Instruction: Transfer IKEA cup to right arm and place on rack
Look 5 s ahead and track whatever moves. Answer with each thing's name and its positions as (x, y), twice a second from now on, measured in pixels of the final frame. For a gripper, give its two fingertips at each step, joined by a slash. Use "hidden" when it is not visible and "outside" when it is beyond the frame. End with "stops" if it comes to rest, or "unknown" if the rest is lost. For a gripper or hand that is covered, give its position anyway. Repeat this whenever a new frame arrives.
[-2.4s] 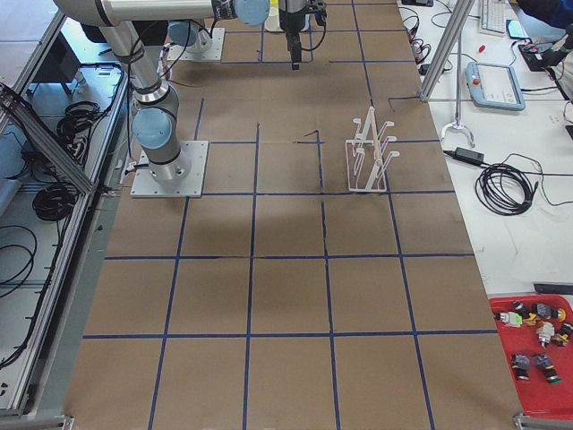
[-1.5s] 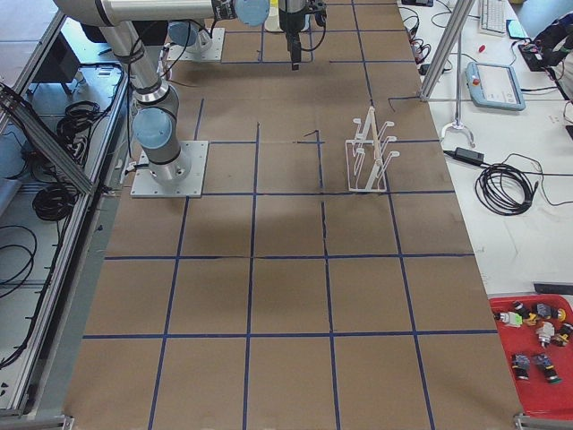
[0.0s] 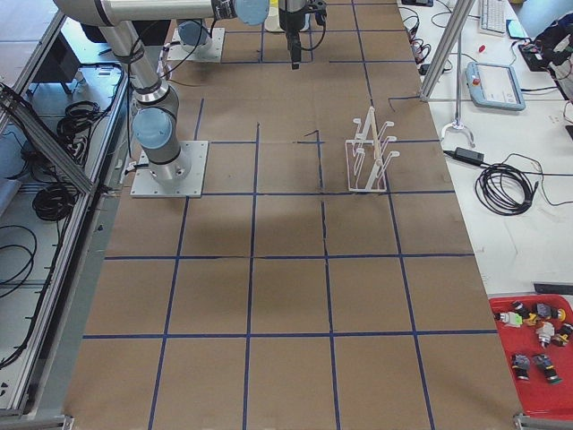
robot's left gripper: outside outside outside (308, 1)/(307, 11) (306, 7)/(306, 16) (301, 14)/(301, 23) (301, 14)/(300, 23) (301, 16)/(301, 20) (302, 12)/(302, 12) outside outside
robot's right gripper: (292, 51)/(295, 68) (292, 50)/(296, 68) (293, 49)/(296, 67) (292, 49)/(296, 67) (303, 41)/(306, 60) (314, 28)/(313, 52) (318, 23)/(311, 49) (314, 24)/(305, 50) (320, 22)/(311, 47) stops

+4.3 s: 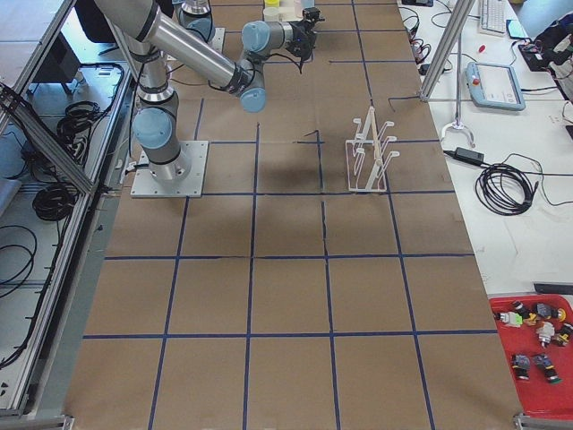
light blue cup: hidden hidden hidden hidden hidden hidden hidden (337, 11) (333, 15) (329, 19) (327, 21)
robot's left gripper: (306, 1)/(306, 1) outside outside outside outside outside (333, 3)/(332, 3) (327, 13)/(327, 13) (322, 17)/(321, 18) (317, 21)/(317, 22) (317, 22)/(317, 23)

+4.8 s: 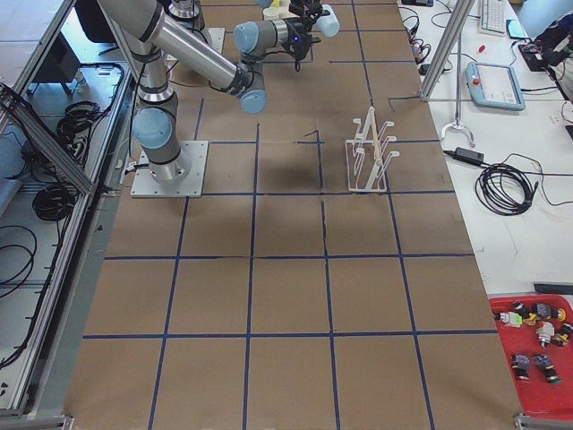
light blue cup: (327, 21) (327, 21) (327, 22) (328, 23) (329, 23) (329, 24) (330, 24) (330, 24) (330, 24) (333, 25) (346, 36)
robot's left gripper: (317, 22)/(317, 22) (318, 23)/(317, 23) (318, 23)/(317, 23) (318, 23)/(318, 23) (318, 23)/(318, 23) (318, 22)/(318, 23) (318, 22)/(318, 22) (318, 21)/(318, 21) (325, 18)/(315, 22) (328, 10)/(308, 17) (328, 5)/(311, 13)
robot's right gripper: (329, 15)/(321, 39) (329, 16)/(320, 39) (331, 17)/(323, 39) (335, 16)/(326, 38) (339, 16)/(330, 38) (339, 14)/(330, 37) (340, 16)/(332, 35) (339, 16)/(333, 32) (339, 16)/(333, 32) (341, 15)/(334, 32) (352, 16)/(346, 33)

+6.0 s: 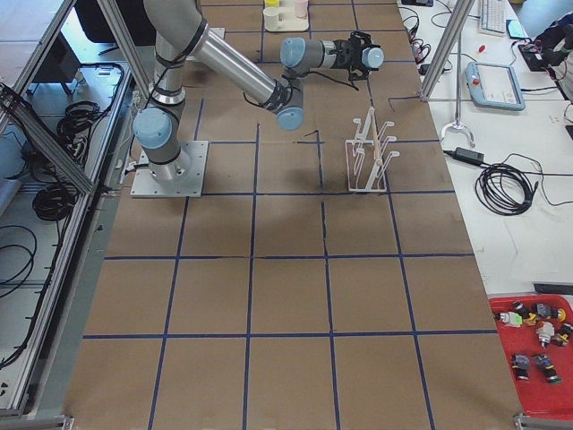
light blue cup: (372, 58) (382, 76) (392, 93) (398, 107) (398, 114) (396, 116) (392, 120) (388, 130) (386, 134) stops
robot's left gripper: outside outside outside outside outside outside outside/(274, 3) (271, 7)/(272, 16) (273, 11)/(274, 21) (273, 12)/(274, 21) (273, 17)/(273, 18)
robot's right gripper: (379, 47)/(378, 68) (385, 71)/(388, 88) (397, 85)/(403, 97) (407, 96)/(413, 108) (406, 103)/(412, 116) (403, 105)/(409, 117) (400, 106)/(406, 119) (398, 102)/(405, 120) (401, 86)/(409, 103) (394, 49)/(402, 68) (368, 27)/(369, 54)

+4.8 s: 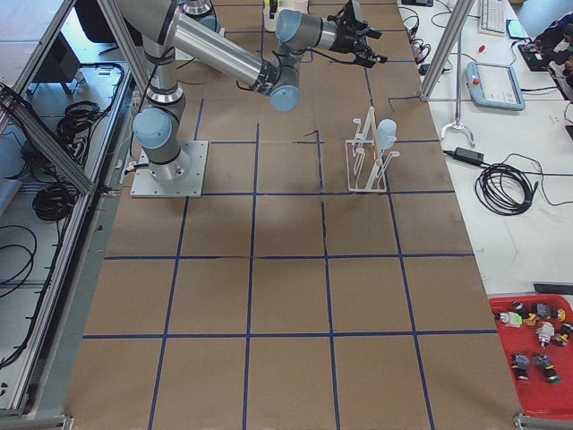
cream white cup: (271, 18) hidden hidden hidden hidden hidden hidden (352, 0) (345, 6) (338, 13) (333, 18)
robot's left gripper: (272, 15)/(273, 20) (274, 15)/(274, 16) outside outside outside outside outside outside outside (327, 14)/(326, 14) (321, 19)/(321, 19)
robot's right gripper: (380, 36)/(386, 59) (355, 20)/(353, 50) (338, 13)/(335, 43) (336, 17)/(331, 44) (335, 17)/(330, 43) (335, 17)/(330, 43) (335, 17)/(330, 43) (336, 19)/(331, 44) (338, 24)/(331, 49) stops

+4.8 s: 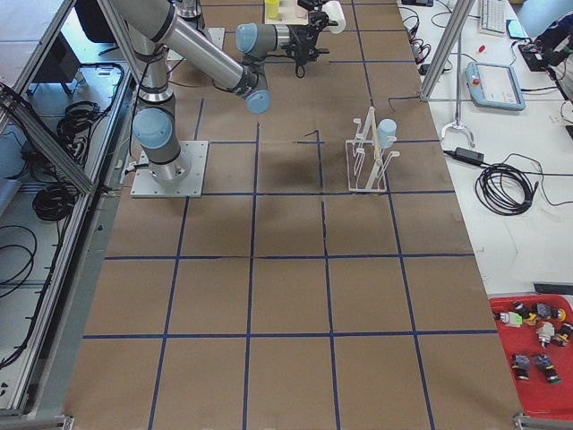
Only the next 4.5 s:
robot's right gripper: (337, 26)/(330, 50) (339, 30)/(330, 54) (340, 31)/(330, 53) (344, 24)/(334, 46) (343, 22)/(333, 43) (340, 18)/(330, 40) (342, 14)/(332, 36) (344, 14)/(334, 36) (345, 15)/(335, 35) (345, 18)/(338, 32)

